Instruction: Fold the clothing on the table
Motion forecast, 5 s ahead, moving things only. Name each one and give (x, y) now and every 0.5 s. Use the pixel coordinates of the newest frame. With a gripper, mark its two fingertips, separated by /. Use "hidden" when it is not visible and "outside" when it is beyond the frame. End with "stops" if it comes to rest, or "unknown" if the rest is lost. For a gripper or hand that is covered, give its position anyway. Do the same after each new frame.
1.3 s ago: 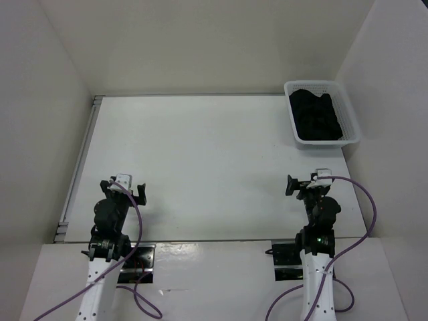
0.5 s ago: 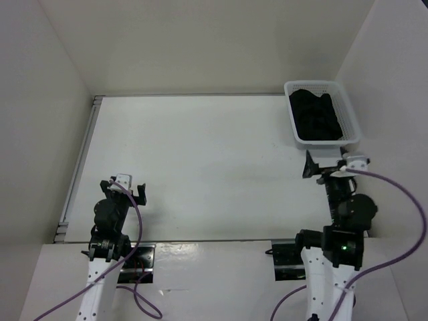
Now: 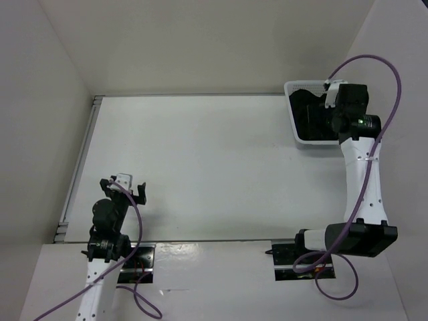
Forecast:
black pleated skirt: (316, 116) (316, 116) (316, 116) (316, 116) (315, 116) (297, 122) (263, 133) (228, 145) (206, 152) stops
robot's left gripper: (120, 177)/(144, 181) (89, 91)/(120, 96) (105, 141)/(130, 142) (104, 150)/(127, 149) (103, 151)/(126, 150) (102, 150)/(125, 149) (97, 150)/(122, 150) (102, 159)/(126, 158) (113, 158)/(134, 159) (72, 161)/(101, 156) (68, 167)/(96, 160)
robot's right gripper: (314, 131)/(342, 127) (309, 134)/(334, 131) (307, 117)/(329, 117) (301, 127)/(320, 128) (311, 127)/(311, 127) (325, 67)/(326, 67) (247, 90)/(263, 77) (243, 149)/(260, 136) (223, 162)/(236, 145) (188, 200)/(193, 177) (182, 190)/(187, 170)

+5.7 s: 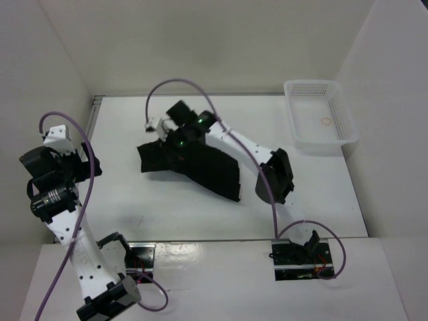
black pleated skirt: (199, 164) (225, 151) (230, 153) (235, 155) (239, 157) stops
robot's left gripper: (69, 166)/(98, 160) (71, 165)/(99, 159) (73, 165)/(101, 159) (73, 165)/(101, 159) (75, 165)/(102, 160) (76, 165)/(103, 160) (76, 165)/(104, 160) (76, 165)/(104, 160) (77, 165)/(104, 160) (77, 165)/(104, 160) (112, 157)/(133, 159)
robot's right gripper: (169, 159)/(169, 159) (236, 115)/(240, 114) (234, 133)/(249, 126) (224, 138)/(238, 125) (244, 134)/(259, 124) (245, 141)/(258, 133) (244, 137)/(257, 130) (244, 137)/(256, 132) (244, 135)/(250, 133) (244, 137)/(248, 135) (247, 137)/(247, 137)

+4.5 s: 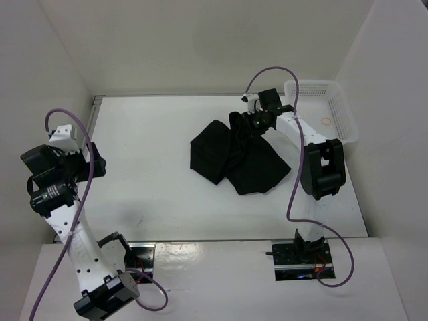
black pleated skirt: (239, 157) (239, 157) (239, 157) (239, 157) (239, 157) (239, 157) (239, 157) (239, 156) (242, 152) (239, 145) (235, 128)
robot's left gripper: (77, 165)/(104, 160) (118, 156)/(138, 159) (194, 155)/(210, 170) (208, 159)/(221, 169) (218, 159)/(229, 167) (219, 158)/(227, 163) (219, 161)/(225, 165) (221, 163)/(221, 163) (203, 137)/(203, 137) (183, 103)/(183, 103) (172, 88)/(172, 88)
robot's right gripper: (244, 137)/(248, 135) (247, 137)/(247, 137) (250, 138)/(250, 138) (251, 138)/(251, 138) (252, 141)/(252, 141) (253, 140)/(253, 140) (253, 141)/(253, 141) (253, 142)/(253, 142) (259, 132)/(259, 132) (266, 129)/(266, 129) (279, 101)/(279, 101)

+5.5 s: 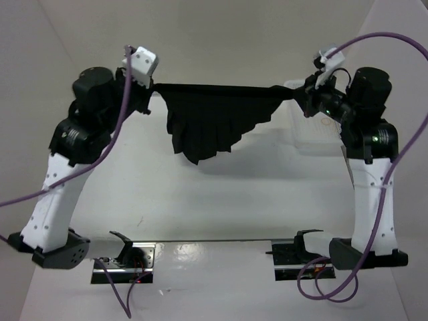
black pleated skirt: (215, 116) (227, 174) (234, 164) (235, 157) (223, 139) (221, 137) (221, 137) (221, 139) (226, 155) (224, 173) (219, 179)
robot's left gripper: (153, 84)/(153, 84) (145, 127)/(145, 127) (182, 130)/(182, 130) (191, 115)/(191, 115) (161, 87)/(180, 88) (174, 131)/(193, 132) (165, 148)/(185, 151) (168, 151)/(187, 156) (175, 163)/(193, 171) (177, 190)/(191, 204) (151, 154)/(170, 166)
robot's right gripper: (293, 90)/(293, 90) (297, 127)/(297, 127) (281, 116)/(281, 116) (257, 113)/(257, 113) (248, 88)/(262, 84) (239, 108)/(257, 105) (242, 144)/(259, 139) (241, 151)/(257, 146) (245, 172)/(261, 166) (238, 197)/(253, 187) (235, 186)/(247, 171)

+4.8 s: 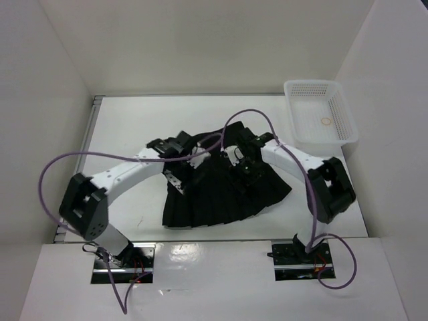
robot's left gripper: (172, 178)/(187, 193) (126, 159)/(147, 164) (153, 162)/(165, 164) (161, 151)/(167, 152) (163, 147)/(168, 147) (171, 145)/(174, 145) (171, 147)/(171, 147) (172, 151)/(172, 151) stops
robot's right gripper: (237, 197)/(250, 185) (228, 167)/(241, 151) (245, 154)/(260, 144) (246, 154)/(260, 144) (246, 153)/(260, 143) (246, 154)/(261, 145) (250, 145)/(264, 139) (249, 134)/(259, 128) (244, 135)/(250, 130) (241, 132)/(246, 129) (237, 133)/(237, 133)

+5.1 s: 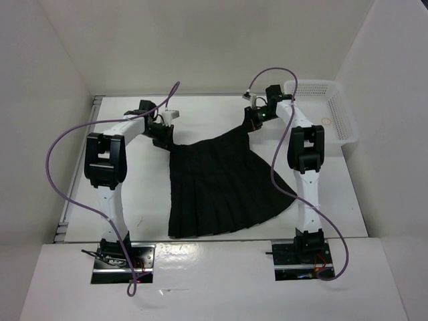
black pleated skirt: (223, 185) (219, 141) (212, 149) (213, 175) (215, 185) (216, 181) (218, 167) (218, 165) (216, 175) (213, 189) (210, 203)
robot's left gripper: (175, 151)/(175, 151) (173, 112)/(173, 112) (163, 117)/(163, 117) (149, 152)/(149, 152) (165, 139)/(165, 139) (174, 136)/(174, 136) (178, 123)/(178, 123) (174, 127)/(174, 127) (170, 141)/(170, 141) (173, 165)/(173, 166) (171, 182)/(173, 186)
robot's right gripper: (238, 133)/(238, 133) (245, 98)/(245, 98) (255, 120)/(255, 120) (263, 146)/(263, 146) (252, 134)/(252, 134) (246, 132)/(246, 132) (245, 117)/(245, 117) (249, 118)/(249, 118) (254, 128)/(254, 128) (260, 152)/(260, 152) (258, 173)/(258, 166)

